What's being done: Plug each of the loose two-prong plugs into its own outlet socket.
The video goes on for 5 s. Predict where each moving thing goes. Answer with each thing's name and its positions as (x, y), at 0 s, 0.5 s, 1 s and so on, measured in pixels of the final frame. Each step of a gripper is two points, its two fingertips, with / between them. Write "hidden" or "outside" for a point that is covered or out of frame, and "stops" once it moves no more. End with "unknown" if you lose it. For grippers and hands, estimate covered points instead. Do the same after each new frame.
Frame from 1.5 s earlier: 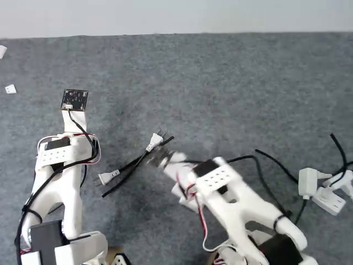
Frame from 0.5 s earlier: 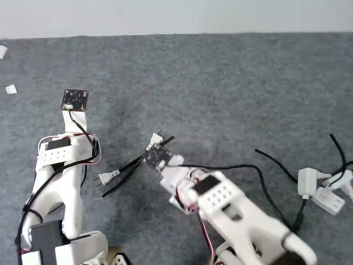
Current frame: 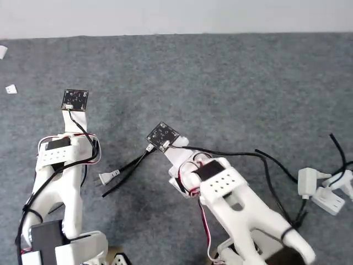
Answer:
right gripper: (174, 169)/(180, 162) (177, 172)/(183, 165) (181, 175)/(186, 167) (181, 175)/(187, 167) (177, 173)/(183, 164) (172, 170)/(180, 160) (166, 165)/(173, 154) (155, 159)/(161, 145) (149, 151)/(154, 135) (152, 148)/(153, 134) (155, 147)/(151, 135)

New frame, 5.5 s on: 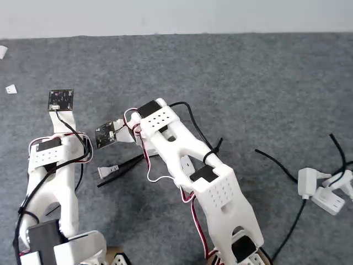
white two-prong plug with black cord: (139, 158) (139, 136) (173, 129) (202, 127) (216, 144) (222, 152) (222, 152) (213, 142) (171, 143) (142, 150) (151, 150)
white two-prong plug with black cord: (127, 163) (125, 142) (127, 140) (128, 137) (128, 137) (128, 137) (128, 137) (128, 137) (134, 136) (143, 137) (143, 135)
white outlet socket with black cord: (78, 161) (78, 161) (78, 161) (78, 161) (78, 161) (78, 161) (78, 161) (79, 159) (84, 155) (92, 156) (93, 158)
left gripper: (71, 144)/(87, 143) (71, 144)/(87, 143) (71, 144)/(87, 143) (71, 144)/(87, 143) (71, 144)/(87, 143) (71, 144)/(87, 143) (71, 144)/(87, 143) (74, 142)/(90, 143) (83, 141)/(99, 145) (94, 145)/(109, 151) (94, 147)/(109, 154)
right gripper: (157, 146)/(153, 136) (156, 135)/(154, 126) (183, 138)/(188, 131) (208, 144)/(218, 139) (221, 162)/(231, 157) (226, 169)/(236, 165) (226, 169)/(236, 165) (219, 163)/(229, 158) (180, 168)/(190, 160) (155, 175)/(165, 166) (159, 174)/(169, 166)

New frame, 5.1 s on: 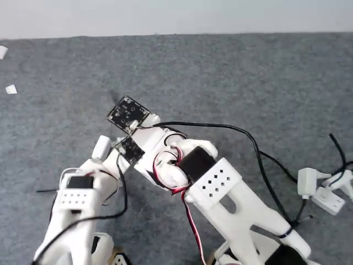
white two-prong plug with black cord: (153, 150) (161, 149) (176, 146) (175, 146) (180, 146) (184, 149) (192, 151) (196, 155) (201, 156) (201, 155) (232, 148)
white outlet socket with black cord: hidden hidden (192, 180) (192, 180) (194, 181) (196, 183) (200, 188) (206, 196) (208, 199) (208, 199) (228, 190)
right gripper: (160, 174)/(170, 166) (164, 171)/(174, 163) (176, 166)/(185, 159) (176, 166)/(185, 159) (180, 166)/(189, 158) (183, 168)/(192, 161) (189, 171)/(198, 164) (193, 177)/(203, 171) (196, 179)/(206, 173) (196, 180)/(206, 174) (223, 172)/(234, 168)

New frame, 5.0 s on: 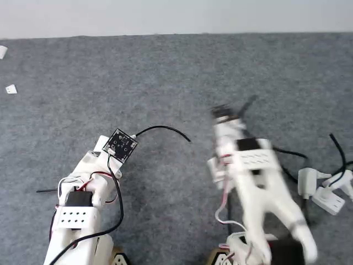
white two-prong plug with black cord: (232, 148) (303, 161) (309, 162) stops
white outlet socket with black cord: (228, 190) (280, 194) (281, 198) stops
white outlet socket with black cord: (93, 158) (93, 158) (93, 158) (93, 158) (93, 158) (93, 158) (93, 158) hidden (78, 144) (75, 143) (70, 141)
left gripper: (95, 147)/(110, 154) (94, 147)/(111, 155) (92, 150)/(113, 157) (87, 144)/(106, 149) (84, 141)/(103, 144) (94, 146)/(113, 154) (92, 144)/(109, 153) (82, 138)/(97, 148) (77, 132)/(91, 143) (75, 128)/(87, 139) (72, 125)/(84, 138)
right gripper: (223, 172)/(234, 168) (285, 177)/(296, 179) (287, 165)/(303, 169) (262, 168)/(274, 169) (243, 171)/(252, 169) (242, 171)/(250, 169) stops

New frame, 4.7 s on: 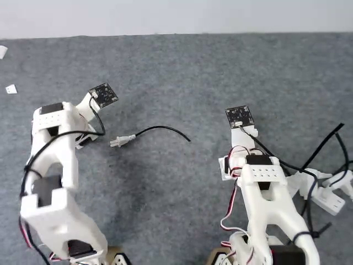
white outlet socket with black cord: (73, 142) (69, 141) (67, 140) (66, 139) (66, 139) (65, 140) (70, 142) (95, 155) (119, 168) (139, 179) (138, 180)
left gripper: (73, 126)/(85, 139) (71, 125)/(83, 138) (70, 124)/(82, 138) (68, 123)/(80, 136) (68, 123)/(80, 136) (68, 124)/(80, 135) (71, 126)/(85, 137) (92, 138)/(107, 146) (113, 150)/(130, 154) (127, 160)/(146, 161) (111, 162)/(136, 162)

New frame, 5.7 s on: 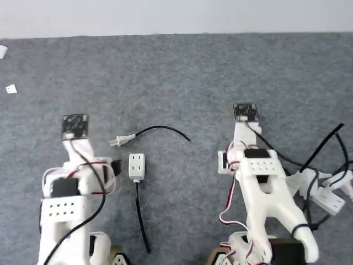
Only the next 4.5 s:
white two-prong plug with black cord: (143, 135) (143, 135) (143, 135) (143, 135) (146, 134) (161, 131) (190, 132) (224, 142) (221, 138) (220, 140)
left gripper: (89, 165)/(121, 163) (76, 167)/(110, 163) (74, 166)/(108, 162) stops
right gripper: (236, 165)/(249, 164) (195, 144)/(211, 139) (182, 142)/(195, 133) (180, 142)/(190, 133) (186, 139)/(190, 134) (201, 134)/(205, 130) (227, 133)/(231, 128) (259, 144)/(264, 141) (256, 125)/(267, 124) (245, 115)/(270, 117)

